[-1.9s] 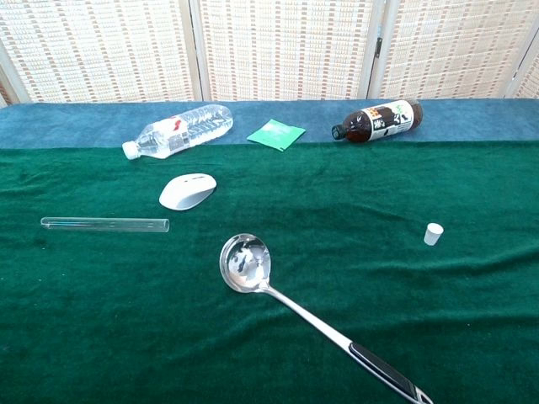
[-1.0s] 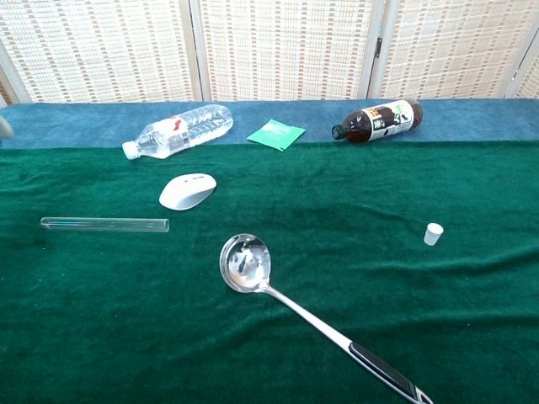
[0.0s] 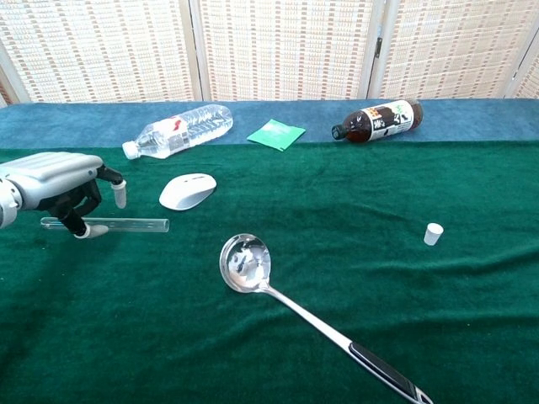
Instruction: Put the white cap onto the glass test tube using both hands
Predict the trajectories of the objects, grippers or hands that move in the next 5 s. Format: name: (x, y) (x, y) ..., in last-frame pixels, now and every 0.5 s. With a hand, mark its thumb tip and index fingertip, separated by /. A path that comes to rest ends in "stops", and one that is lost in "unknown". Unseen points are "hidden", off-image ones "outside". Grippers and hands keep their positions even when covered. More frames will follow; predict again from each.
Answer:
glass test tube: (105, 225) (105, 225) (105, 224) (105, 223) (102, 208) (90, 189) (82, 205) (81, 212) (80, 217) (80, 216) (82, 204)
small white cap: (433, 234) (433, 234) (433, 234) (433, 234) (433, 234) (433, 234) (433, 234) (433, 234) (433, 234) (431, 231) (423, 214)
left robot hand: (106, 228)/(121, 206) (101, 230)/(109, 215) (104, 231)/(109, 218) (104, 230)/(109, 217) (98, 216)/(104, 203) (82, 199)/(89, 184) (75, 215)/(83, 199) (74, 223)/(82, 207) (73, 228)/(81, 212) (74, 227)/(82, 212) (75, 215)/(83, 200)
right robot hand: outside outside outside outside outside (526, 173)/(510, 143) (464, 220)/(440, 198) (445, 235)/(424, 216) (439, 237)/(425, 224) (436, 233)/(425, 222) (427, 218)/(418, 206)

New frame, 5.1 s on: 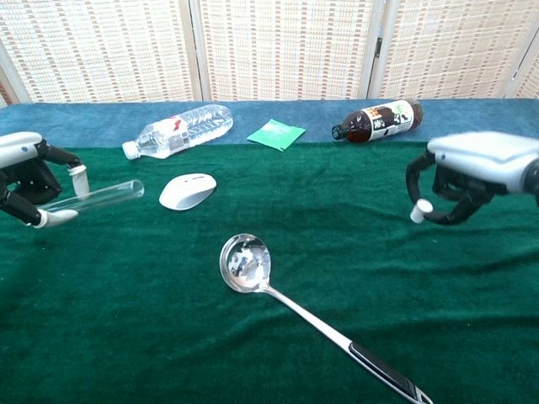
glass test tube: (83, 202) (136, 183) (174, 183) (185, 186) (190, 190) (188, 194) (189, 195) (188, 195) (181, 195) (172, 196) (148, 196)
small white cap: (421, 211) (357, 119) (291, 94) (258, 116) (241, 124) (237, 128) (239, 132) (234, 138) (225, 146) (224, 155) (209, 166)
left robot hand: (76, 213)/(83, 198) (125, 196)/(133, 181) (163, 198)/(170, 182) (176, 202)/(182, 187) (179, 206)/(185, 191) (179, 209)/(184, 194) (179, 210)/(185, 196) (179, 210)/(185, 196) (176, 208)/(181, 194) (170, 205)/(175, 191) (150, 204)/(155, 191)
right robot hand: (425, 215)/(417, 203) (366, 121)/(355, 106) (301, 95)/(289, 80) (265, 118)/(253, 103) (248, 125)/(236, 110) (243, 130)/(231, 115) (245, 135)/(233, 119) (240, 140)/(228, 125) (231, 150)/(219, 134) (232, 160)/(213, 140) (269, 144)/(236, 108)

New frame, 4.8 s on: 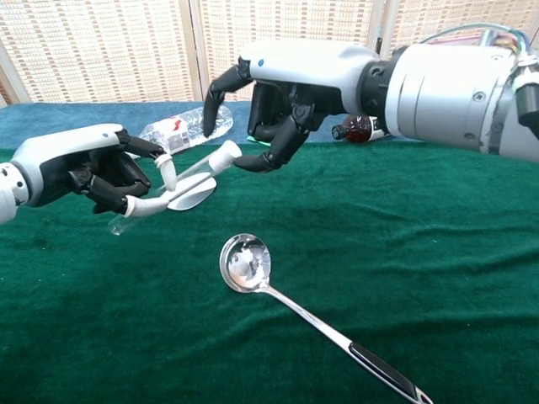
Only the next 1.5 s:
glass test tube: (167, 194) (120, 199) (98, 217) (94, 228)
small white cap: (225, 157) (185, 181) (165, 214) (157, 239)
left robot hand: (166, 203)/(172, 189) (125, 206)/(129, 194) (106, 224)/(109, 212) (97, 228)/(109, 217)
right robot hand: (236, 162)/(207, 135) (319, 118)/(279, 68) (411, 110)/(368, 49) (473, 114)/(433, 52)

